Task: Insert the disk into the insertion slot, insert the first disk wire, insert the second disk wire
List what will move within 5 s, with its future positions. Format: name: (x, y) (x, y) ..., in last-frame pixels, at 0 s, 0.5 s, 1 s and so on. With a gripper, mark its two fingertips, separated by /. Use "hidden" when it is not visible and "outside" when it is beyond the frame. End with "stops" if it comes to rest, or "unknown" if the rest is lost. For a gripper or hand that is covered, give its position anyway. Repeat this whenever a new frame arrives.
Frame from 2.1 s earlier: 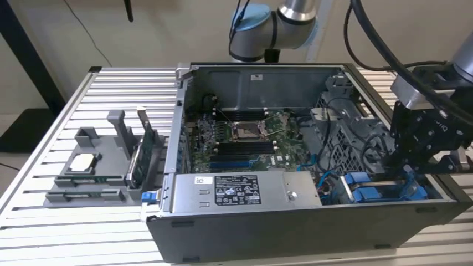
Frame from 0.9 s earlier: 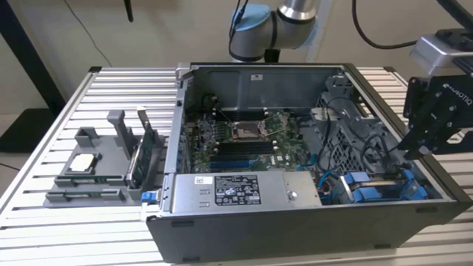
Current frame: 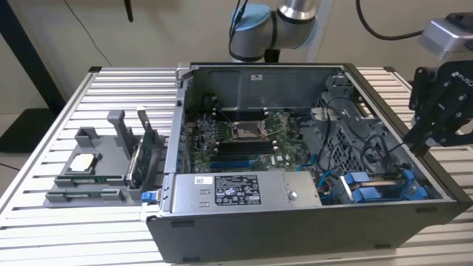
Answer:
gripper: (410, 141)/(417, 150) (411, 139)/(418, 148) (411, 139)/(418, 148) (412, 138)/(419, 147) stops

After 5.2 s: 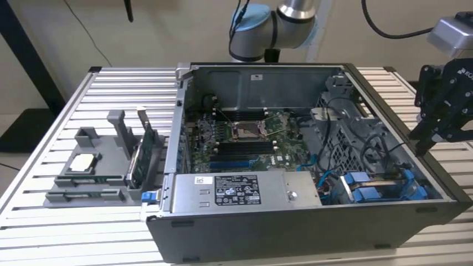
black disk wire with connector: (395, 147) (395, 147) (395, 147) (395, 147) (394, 145) (390, 143) (382, 143) (374, 142) (365, 141) (361, 143) (359, 145)
gripper: (415, 138)/(422, 146) (416, 140)/(423, 149) (417, 143)/(424, 151) (418, 148)/(421, 152) (421, 145)/(424, 148) (416, 141)/(419, 144) (405, 139)/(408, 141) (385, 139)/(387, 142) (379, 141)/(381, 144) (378, 146)/(380, 149) (377, 152)/(379, 155)

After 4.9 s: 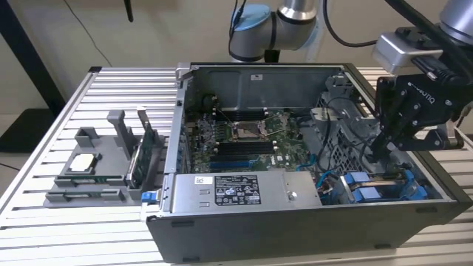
black disk wire with connector: (359, 145) (359, 147) (358, 149) (358, 149) (359, 148) (359, 147) (359, 147) (360, 147) (362, 148) (365, 150) (367, 152)
gripper: (377, 151)/(379, 154) (376, 156)/(378, 159) (375, 157)/(377, 160) (374, 156)/(376, 159) (372, 154)/(374, 157) (373, 154)/(375, 157) (373, 154)/(374, 157) (373, 155)/(375, 159) (377, 158)/(378, 161) (381, 161)/(383, 165) (383, 165)/(385, 168)

